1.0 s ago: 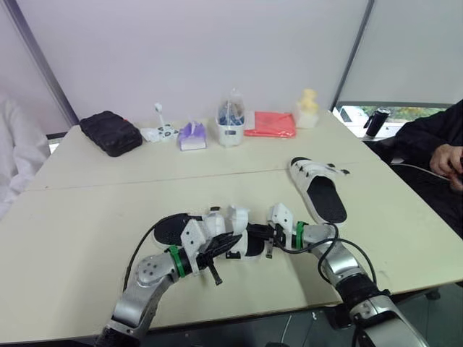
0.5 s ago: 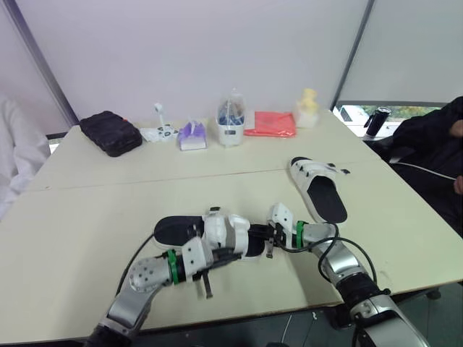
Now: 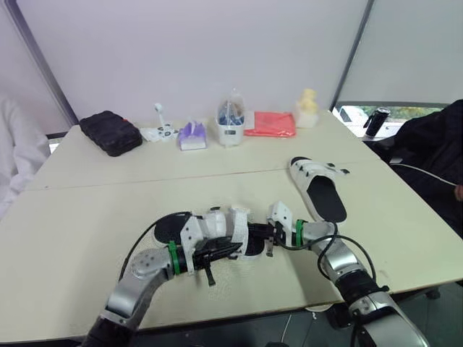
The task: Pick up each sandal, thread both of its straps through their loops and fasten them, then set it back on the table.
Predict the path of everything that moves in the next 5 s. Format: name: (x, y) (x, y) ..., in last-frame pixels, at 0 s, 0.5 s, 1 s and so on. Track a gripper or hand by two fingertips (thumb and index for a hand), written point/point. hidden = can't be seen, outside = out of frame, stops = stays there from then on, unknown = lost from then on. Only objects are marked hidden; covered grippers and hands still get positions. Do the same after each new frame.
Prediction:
left gripper: (242, 244)/(237, 241) (216, 274)/(207, 252) (229, 275)/(221, 254) (236, 259)/(232, 254) (228, 288)/(225, 282) (231, 274)/(229, 269) (241, 213)/(236, 209) (238, 194)/(228, 187) (238, 195)/(232, 190) (238, 196)/(235, 192) (234, 200)/(233, 197)
human hand: (459, 189)/(461, 200) (452, 173)/(462, 194) (449, 171)/(462, 193) (449, 171)/(462, 194) (448, 170)/(462, 192) (446, 169)/(462, 191) stops

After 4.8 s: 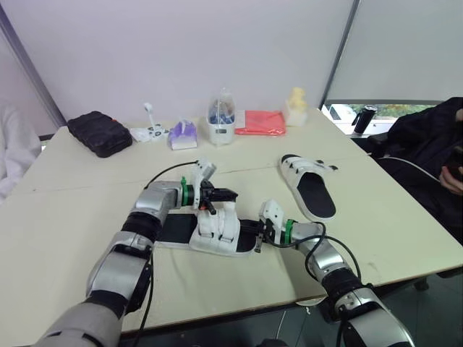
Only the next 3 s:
white sandal with black insole: (203, 232) (208, 231) (213, 231) (218, 230) (222, 227) (213, 193) (201, 176)
left gripper: (238, 197)/(237, 194) (228, 205)/(228, 201) (219, 214)/(218, 208) (209, 223)/(208, 215) (234, 218)/(224, 213) (230, 179)/(222, 177) (222, 153)/(215, 154)
right gripper: (229, 224)/(229, 228) (241, 226)/(241, 229) (253, 227)/(253, 230) (265, 228)/(265, 231) (293, 226)/(293, 228) (292, 212)/(291, 214) (286, 205)/(286, 207)

